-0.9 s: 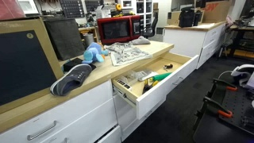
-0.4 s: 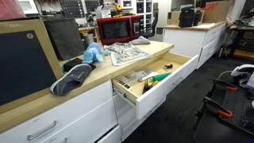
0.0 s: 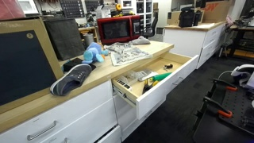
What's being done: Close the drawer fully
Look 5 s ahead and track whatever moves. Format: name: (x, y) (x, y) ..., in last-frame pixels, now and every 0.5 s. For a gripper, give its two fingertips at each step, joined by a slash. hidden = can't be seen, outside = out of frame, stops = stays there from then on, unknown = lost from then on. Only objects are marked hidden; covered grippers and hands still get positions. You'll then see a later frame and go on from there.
gripper: (201, 8)/(198, 8) (197, 22)/(193, 23) (198, 38)/(192, 40) (201, 48)/(195, 52) (200, 48)/(194, 52) (202, 50)/(195, 54) (203, 58)/(196, 60) (198, 66)/(194, 67) (188, 68)/(188, 68) (185, 70)/(185, 70) (180, 69)/(180, 69)

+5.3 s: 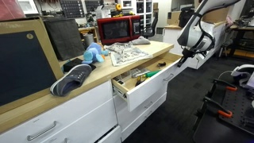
white drawer with metal handle: (151, 78) (147, 76) (144, 74) (141, 73) stops
gripper: (179, 67)/(179, 67) (174, 63)/(174, 63) (168, 61)/(168, 61) (165, 60)/(165, 60) (170, 62)/(170, 62) (180, 62)/(180, 62) (179, 54)/(179, 54) (179, 44)/(179, 44) (180, 38)/(180, 38) (182, 30)/(182, 30) (182, 28)/(180, 29)

